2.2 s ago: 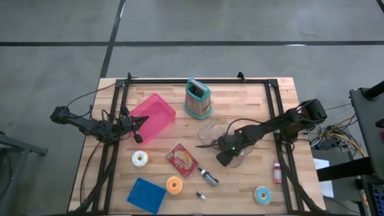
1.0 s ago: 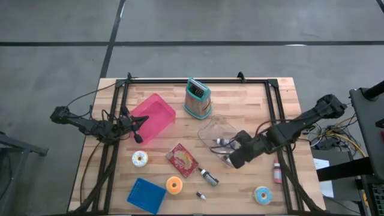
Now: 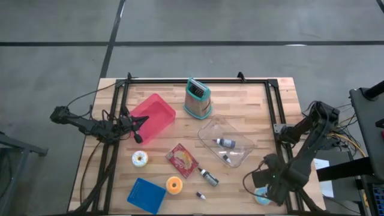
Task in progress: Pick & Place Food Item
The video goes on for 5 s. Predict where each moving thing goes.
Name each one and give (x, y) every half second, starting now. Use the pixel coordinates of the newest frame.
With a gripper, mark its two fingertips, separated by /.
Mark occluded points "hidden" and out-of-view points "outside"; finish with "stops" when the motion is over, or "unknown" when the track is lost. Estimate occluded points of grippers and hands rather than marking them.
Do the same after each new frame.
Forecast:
robot's right gripper: (265, 176)/(269, 175) (271, 182)/(276, 181) (275, 181)/(280, 181) (276, 179)/(280, 179) (274, 179)/(281, 178) (273, 178)/(281, 177) (274, 177)/(281, 176) (275, 178)/(282, 176) (268, 176)/(275, 174) (261, 175)/(268, 174) (263, 176)/(267, 175)

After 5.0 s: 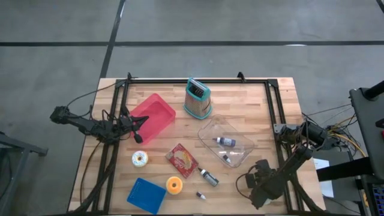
pink food coloring bottle: hidden hidden hidden (250, 163) (238, 149) (229, 137) (219, 135) (218, 137) hidden hidden hidden
robot's right gripper: (263, 176)/(267, 175) (264, 176)/(269, 175) (262, 176)/(268, 175) (246, 169)/(252, 166) (236, 156)/(241, 153) (228, 140)/(232, 137) (221, 140)/(224, 135) (220, 148)/(224, 143) (220, 152)/(223, 148) stops

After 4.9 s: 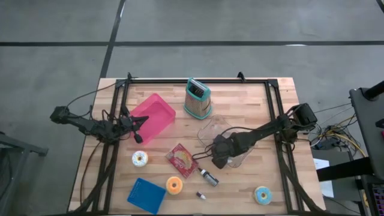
purple food coloring bottle: hidden (220, 142) (220, 142) (220, 142) (220, 142) (220, 142) (220, 142) (220, 142) (218, 136) (220, 133) (220, 132)
clear plastic container: (225, 141) (221, 143) (221, 143) (221, 143) (221, 143) (221, 143) (221, 143) (221, 143) (220, 137) (221, 134) (222, 133)
small white-capped dropper bottle: (227, 159) (226, 161) (226, 161) (226, 161) (226, 161) (226, 161) (226, 161) (226, 161) (225, 155) (230, 152) (231, 151)
robot's right gripper: (219, 154)/(222, 150) (218, 155)/(223, 149) (218, 154)/(223, 149) (216, 149)/(221, 144) (223, 164)/(227, 158) (230, 188)/(231, 181) (223, 187)/(225, 179) (217, 193)/(218, 184) (210, 182)/(213, 174) (217, 175)/(221, 168) (217, 172)/(222, 165)

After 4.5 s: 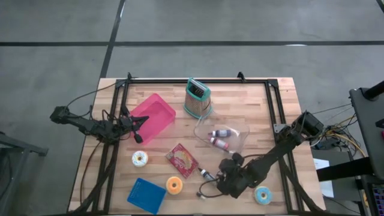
black food coloring bottle: (209, 177) (209, 177) (209, 177) (209, 177) (209, 177) (208, 178) (208, 178) (208, 178) (208, 177) (211, 165) (215, 151)
robot's right gripper: (217, 175)/(221, 168) (217, 172)/(222, 165) (213, 189)/(216, 180) (208, 184)/(212, 176) (208, 184)/(212, 177) (210, 185)/(214, 177) (211, 186)/(215, 179) (212, 184)/(214, 180) (212, 183)/(214, 179) (210, 177)/(213, 173) (216, 159)/(218, 155)

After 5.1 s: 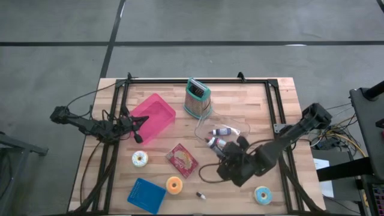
black food coloring bottle: (215, 148) (219, 138) (222, 130) (222, 130) (221, 131) (221, 132) (223, 134) (224, 136) stops
robot's right gripper: (217, 155)/(220, 151) (225, 137)/(229, 133) (226, 137)/(229, 133) (230, 140)/(232, 136) (230, 141)/(232, 137) (229, 140)/(230, 136) (229, 140)/(231, 137) (228, 142)/(230, 138) (227, 142)/(230, 137) (225, 137)/(228, 132) (212, 134)/(214, 128)

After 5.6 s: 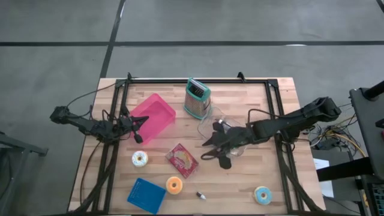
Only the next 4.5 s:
robot's right gripper: (203, 154)/(202, 146) (205, 164)/(204, 156) (209, 172)/(210, 164) (209, 179)/(210, 173) (201, 187)/(204, 180) (199, 195)/(201, 188) (199, 195)/(202, 189) (200, 197)/(203, 191) stops

